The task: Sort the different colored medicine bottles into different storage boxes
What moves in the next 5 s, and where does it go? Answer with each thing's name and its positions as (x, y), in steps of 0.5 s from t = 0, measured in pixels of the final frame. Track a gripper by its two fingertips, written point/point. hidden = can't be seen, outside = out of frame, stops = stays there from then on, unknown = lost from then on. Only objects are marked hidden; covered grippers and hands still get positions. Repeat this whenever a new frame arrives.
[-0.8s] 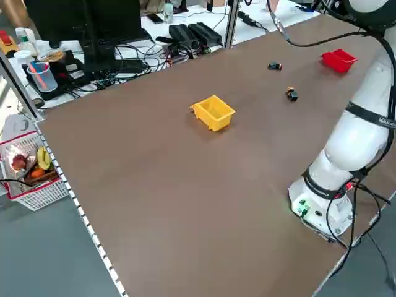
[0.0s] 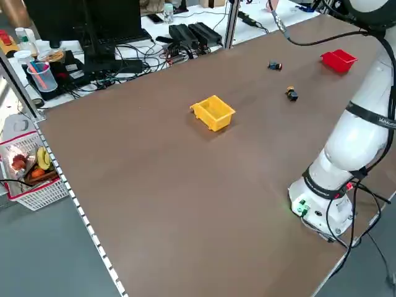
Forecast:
left gripper: outside outside outside (236, 25)/(251, 20) (252, 45)/(266, 41) (268, 65)/(281, 61) (282, 82)/(294, 78) (285, 88)/(297, 85) (288, 94)/(299, 92) (289, 96)/(297, 94) (287, 92)/(293, 91)
right gripper: outside outside outside (302, 24)/(298, 15) (295, 33)/(291, 25) (289, 43)/(284, 34) (283, 53)/(278, 44) (279, 61)/(276, 54) (279, 67)/(277, 61) (291, 60)/(289, 55) (307, 52)/(305, 48)

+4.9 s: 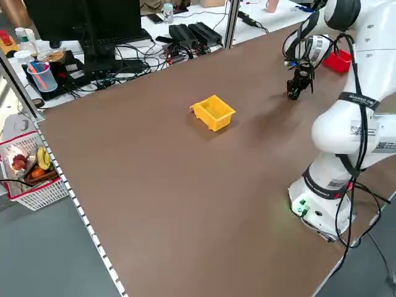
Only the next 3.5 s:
small dark bottle with yellow cap: (291, 94) (279, 66) (257, 68) (231, 89) (215, 106) (215, 114) (215, 118) (215, 118)
left gripper: (290, 98)/(296, 97) (278, 70)/(284, 69) (256, 72)/(263, 70) (229, 92)/(235, 91) (210, 98)/(218, 96) (203, 85)/(216, 81) (199, 52)/(216, 47) (197, 24)/(215, 19)
right gripper: (301, 54)/(299, 50) (327, 45)/(326, 40) (339, 40)/(336, 35) (341, 39)/(337, 33) (342, 36)/(337, 29) (341, 29)/(335, 21) (339, 24)/(333, 16) (337, 20)/(332, 13)

